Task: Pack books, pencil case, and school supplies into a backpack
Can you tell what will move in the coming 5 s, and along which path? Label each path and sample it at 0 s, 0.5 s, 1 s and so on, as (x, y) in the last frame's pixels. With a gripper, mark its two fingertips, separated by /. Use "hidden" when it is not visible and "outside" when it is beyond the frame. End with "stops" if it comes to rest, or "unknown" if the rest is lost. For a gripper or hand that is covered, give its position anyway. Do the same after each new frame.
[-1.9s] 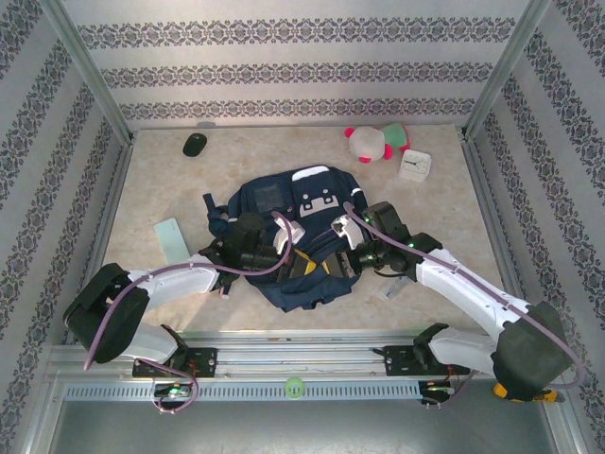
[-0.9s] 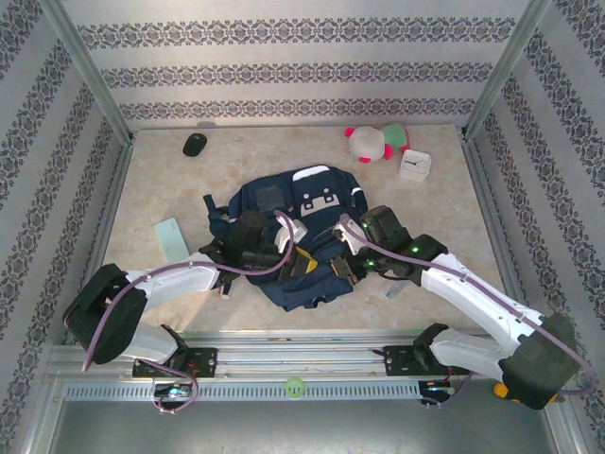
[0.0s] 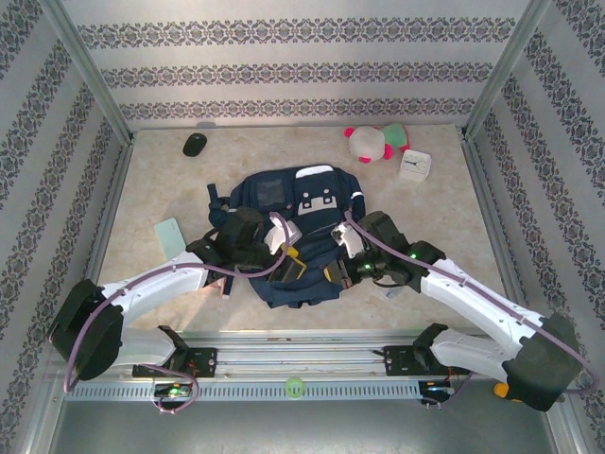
navy blue backpack: (292, 232) (294, 230) (294, 230) (294, 230) (294, 230) (292, 229) (288, 230) (286, 231) (285, 234) (278, 232) (276, 227)
robot's left gripper: (300, 256)/(306, 268) (299, 272)/(305, 290) (302, 279)/(303, 280) (302, 278)/(302, 279) (302, 278)/(302, 279) (298, 274)/(298, 275) (286, 256)/(295, 277) (323, 257)/(328, 271) (314, 268)/(314, 269) (310, 264)/(310, 265) (324, 248)/(327, 261)
robot's right gripper: (327, 271)/(327, 271) (329, 275)/(329, 275) (331, 276)/(334, 276) (327, 279)/(338, 278) (327, 278)/(335, 278) (346, 266)/(346, 266) (338, 266)/(338, 266) (334, 268)/(334, 268) (351, 249)/(351, 249) (347, 232)/(347, 232) (360, 216)/(372, 220)

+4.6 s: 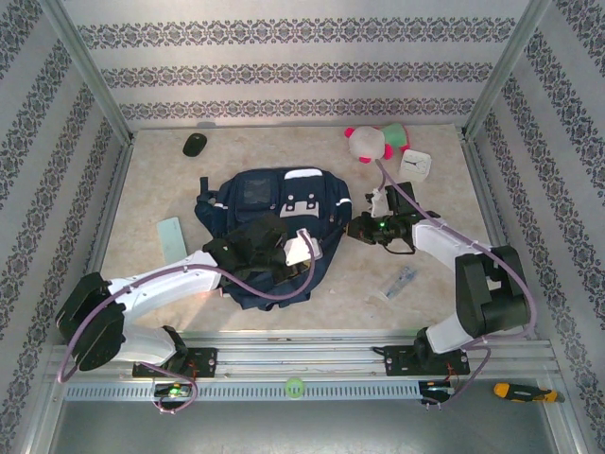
navy blue backpack: (276, 232) (276, 226) (275, 221) (274, 218) (270, 224) (268, 228) (268, 233) stops
robot's left gripper: (311, 263)/(311, 263) (323, 237)/(329, 257) (305, 231)/(317, 257) (306, 244)/(306, 244) (290, 228)/(290, 229) (281, 224)/(281, 224) (280, 232)/(280, 232) (285, 234)/(285, 234) stops
robot's right gripper: (348, 230)/(350, 230) (359, 224)/(371, 227) (334, 247)/(346, 250) (338, 247)/(351, 251) (337, 234)/(350, 235) (334, 207)/(344, 194) (323, 209)/(323, 189) (325, 223)/(321, 210) (330, 222)/(326, 209) (329, 225)/(323, 211) (329, 224)/(327, 219)

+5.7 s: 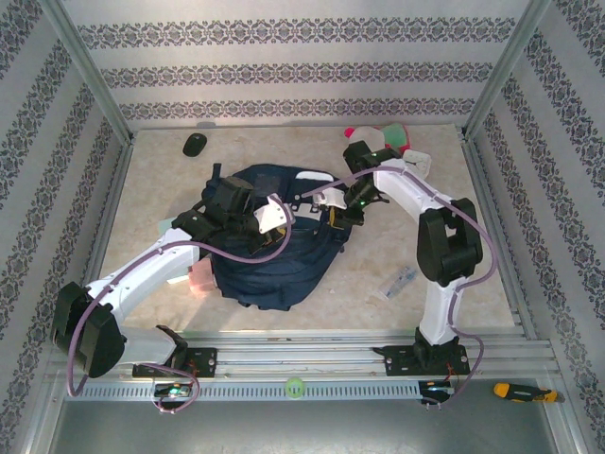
navy blue backpack: (273, 233) (274, 233) (277, 228) (285, 226) stops
robot's left gripper: (286, 231)/(286, 231) (289, 230)/(289, 231) (288, 224)/(288, 224) (294, 226)/(294, 226) (294, 228)/(294, 228) (296, 230)/(296, 230) (297, 230)/(297, 230) (297, 230)/(297, 230) (298, 230)/(298, 230) (300, 227)/(300, 227) (302, 225)/(302, 225)
robot's right gripper: (332, 224)/(332, 223) (325, 226)/(325, 224) (317, 244)/(317, 243) (300, 257)/(301, 255) (313, 244)/(328, 237) (312, 247)/(327, 242) (313, 255)/(321, 249) (310, 261)/(312, 259) (320, 253)/(333, 244) (307, 266)/(316, 258) (306, 265)/(310, 261)

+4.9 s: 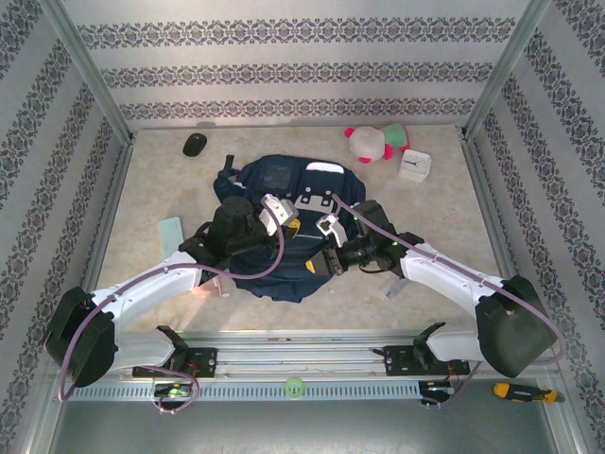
navy blue backpack: (288, 223) (288, 223) (288, 223) (288, 220) (290, 215) (294, 213) (293, 215) (290, 218) (299, 224) (307, 227) (308, 229)
robot's left gripper: (302, 225)/(302, 225) (288, 228)/(297, 238) (246, 236)/(262, 237) (235, 242)/(251, 242) (267, 256)/(282, 259) (279, 247)/(297, 252) (274, 251)/(274, 251) (265, 248)/(265, 248) (281, 263)/(281, 263) (290, 277)/(290, 277) (281, 273)/(281, 273)
robot's right gripper: (307, 265)/(310, 262) (317, 248)/(330, 247) (307, 257)/(315, 235) (292, 256)/(295, 239) (284, 219)/(284, 219) (280, 211)/(280, 211) (275, 212)/(275, 212) (270, 217)/(270, 217) (289, 238)/(295, 225) (297, 274)/(299, 258) (304, 267)/(304, 267)

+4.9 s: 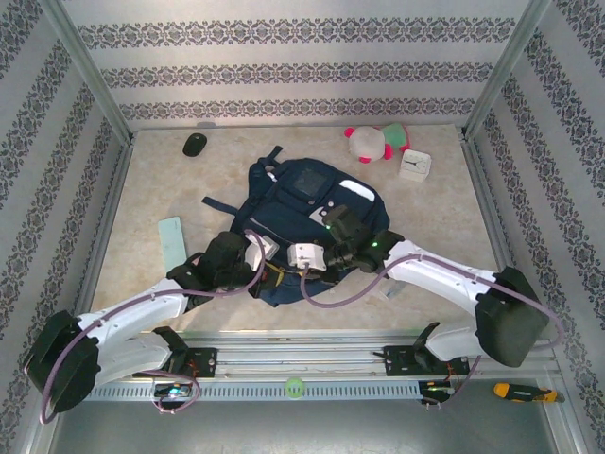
navy blue backpack: (307, 228) (309, 235) (316, 236) (317, 243) (319, 250) (320, 251) (320, 247) stops
robot's left gripper: (284, 275)/(284, 275) (272, 268)/(272, 268) (279, 271)/(279, 271) (273, 262)/(273, 262) (265, 250)/(266, 250) (268, 239)/(268, 239) (264, 231)/(264, 231) (229, 211)/(245, 210) (160, 243)/(191, 229) (160, 257)/(189, 245) (169, 250)/(188, 242)
robot's right gripper: (300, 268)/(300, 268) (325, 269)/(323, 257) (289, 276)/(289, 255) (297, 261)/(296, 261) (325, 275)/(325, 275) (328, 278)/(328, 278) (324, 270)/(324, 270) (317, 265)/(317, 265) (304, 268)/(302, 248) (308, 274)/(309, 255) (306, 268)/(310, 249)

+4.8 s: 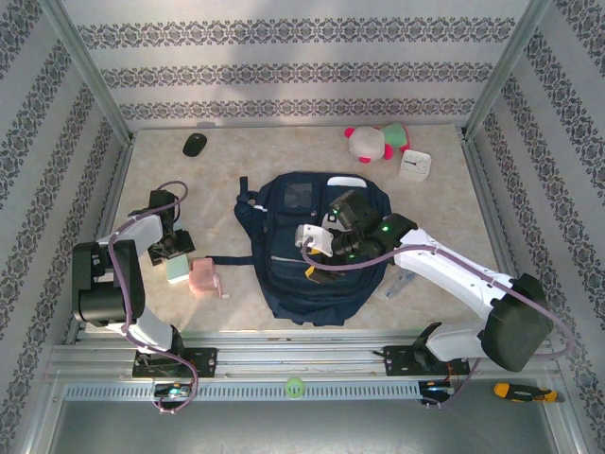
navy blue backpack: (317, 246) (317, 246) (317, 246) (317, 246) (318, 240) stops
mint green pencil case: (174, 250) (172, 231) (182, 227) (189, 238) (195, 237) (248, 253) (283, 252) (294, 257) (296, 258) hidden hidden
robot's left gripper: (168, 256)/(189, 248) (166, 234)/(185, 225) (181, 236)/(198, 228) (186, 248)/(202, 238) (191, 247)/(207, 240) (244, 255)/(258, 264) (276, 265)/(293, 271) (276, 251)/(297, 253) (276, 288)/(283, 288) (294, 287)/(298, 288) (313, 253)/(317, 253)
robot's right gripper: (307, 272)/(309, 252) (308, 265)/(317, 248) (313, 262)/(325, 245) (303, 284)/(313, 261) (310, 257)/(310, 257) (313, 213)/(313, 213) (311, 203)/(311, 203) (310, 202)/(310, 202) (310, 205)/(310, 205) stops

